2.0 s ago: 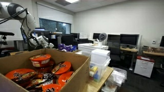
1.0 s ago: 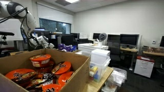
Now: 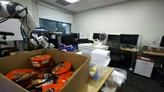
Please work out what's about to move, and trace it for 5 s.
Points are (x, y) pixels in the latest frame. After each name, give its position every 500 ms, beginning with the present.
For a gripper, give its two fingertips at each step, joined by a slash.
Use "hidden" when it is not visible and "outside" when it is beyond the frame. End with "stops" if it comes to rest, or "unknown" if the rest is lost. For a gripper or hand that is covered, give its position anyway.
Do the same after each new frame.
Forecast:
gripper: (53, 57)/(52, 62) (53, 57)/(52, 62) (53, 59)/(52, 62) (53, 59)/(52, 62) (53, 58)/(52, 62) (52, 56)/(52, 59) (51, 53)/(51, 56) (50, 48)/(50, 52) (49, 48)/(49, 50) (50, 49)/(49, 52) (52, 52)/(50, 56)

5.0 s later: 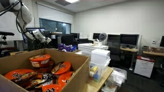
gripper: (52, 52)/(50, 56) (53, 55)/(52, 59) (53, 57)/(52, 61) (53, 57)/(52, 61) (53, 58)/(51, 61) (52, 57)/(51, 61) (52, 57)/(51, 60) (52, 58)/(51, 60) stops

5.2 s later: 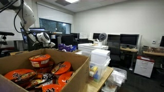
gripper: (51, 59)/(50, 62) (50, 59)/(50, 62) (50, 59)/(50, 60) (50, 58)/(50, 58) (51, 58)/(51, 58) (51, 58)/(51, 58) (50, 60)/(49, 60) (49, 61)/(49, 61) stops

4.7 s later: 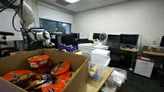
gripper: (48, 61)/(48, 61) (47, 62)/(47, 62) (46, 63)/(46, 63) (46, 63)/(46, 63) (46, 60)/(46, 60) (44, 54)/(44, 54) (47, 52)/(46, 52) (48, 53)/(48, 54) (49, 55)/(49, 55) (49, 56)/(49, 56) (49, 57)/(49, 57)

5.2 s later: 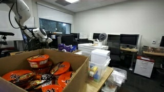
gripper: (48, 57)/(48, 57) (48, 57)/(48, 57) (48, 58)/(48, 58) (48, 61)/(48, 61) (48, 62)/(48, 62) (48, 62)/(48, 63) (47, 63)/(47, 63) (47, 63)/(47, 63) (48, 63)/(48, 63) (48, 64)/(48, 64) (48, 65)/(48, 65)

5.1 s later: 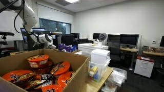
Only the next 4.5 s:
gripper: (48, 65)/(48, 65) (47, 64)/(47, 64) (46, 61)/(46, 61) (48, 53)/(48, 53) (52, 49)/(52, 49) (54, 49)/(54, 49) (54, 50)/(53, 50) (54, 50)/(54, 50) (55, 51)/(54, 51) (57, 50)/(53, 51)

